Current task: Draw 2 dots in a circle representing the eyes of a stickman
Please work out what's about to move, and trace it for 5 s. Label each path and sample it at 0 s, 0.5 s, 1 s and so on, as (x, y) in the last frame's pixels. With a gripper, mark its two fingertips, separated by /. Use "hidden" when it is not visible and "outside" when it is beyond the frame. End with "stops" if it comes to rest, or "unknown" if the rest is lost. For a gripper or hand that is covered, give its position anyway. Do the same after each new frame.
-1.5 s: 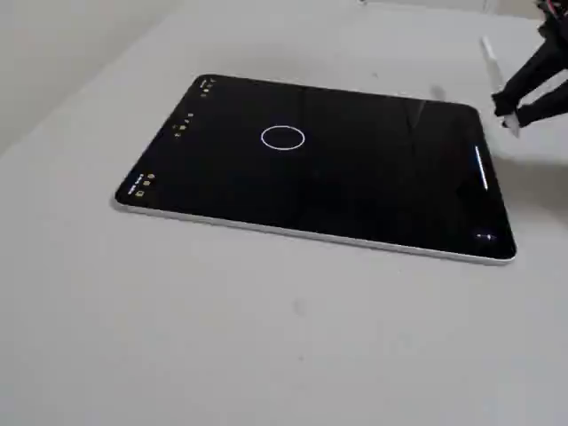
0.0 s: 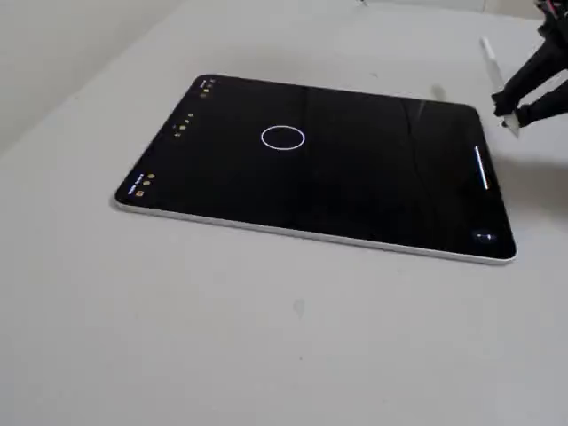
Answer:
white stylus: (501, 87) (414, 76) (327, 65) (279, 64) (270, 61) (267, 61) (267, 61) (267, 58) (265, 50) (264, 43) (266, 33)
black robot gripper: (498, 104)/(509, 121) (413, 102)/(420, 116) (328, 99)/(331, 110) (281, 101)/(282, 111) (272, 100)/(273, 110) (268, 99)/(269, 109) (268, 99)/(269, 109) (267, 96)/(268, 105) (265, 86)/(266, 96) (264, 76)/(265, 86) (265, 67)/(267, 77)

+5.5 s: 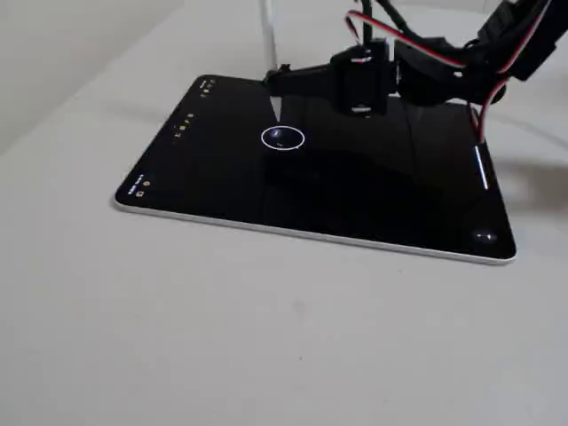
white stylus: (268, 39) (272, 47) (275, 53) (275, 53) (274, 53) (275, 43) (280, 4) hidden hidden (459, 57) (442, 61)
black robot gripper: (269, 77)/(271, 87) (274, 84)/(276, 94) (277, 90)/(279, 100) (277, 91)/(278, 100) (276, 91)/(278, 100) (276, 79)/(278, 89) (275, 35)/(278, 44) outside outside (462, 79)/(465, 89) (446, 86)/(449, 96)

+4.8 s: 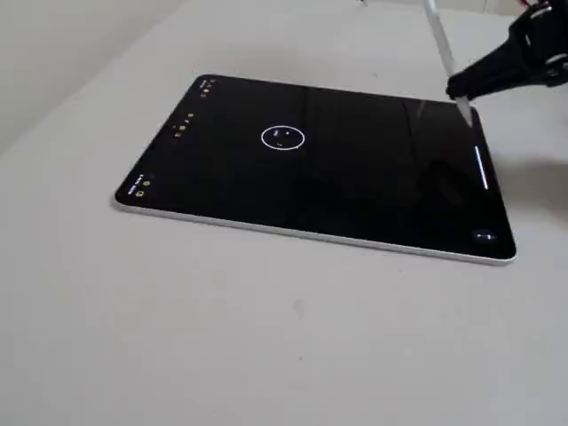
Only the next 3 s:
white stylus: (447, 59) (433, 64) (426, 70) (438, 60) (464, 57) (497, 69) (504, 80)
black robot gripper: (451, 83)/(453, 92) (439, 91)/(442, 100) (437, 102)/(441, 110) (444, 87)/(451, 98) (467, 80)/(476, 95) (498, 89)/(510, 105) (503, 99)/(516, 114)

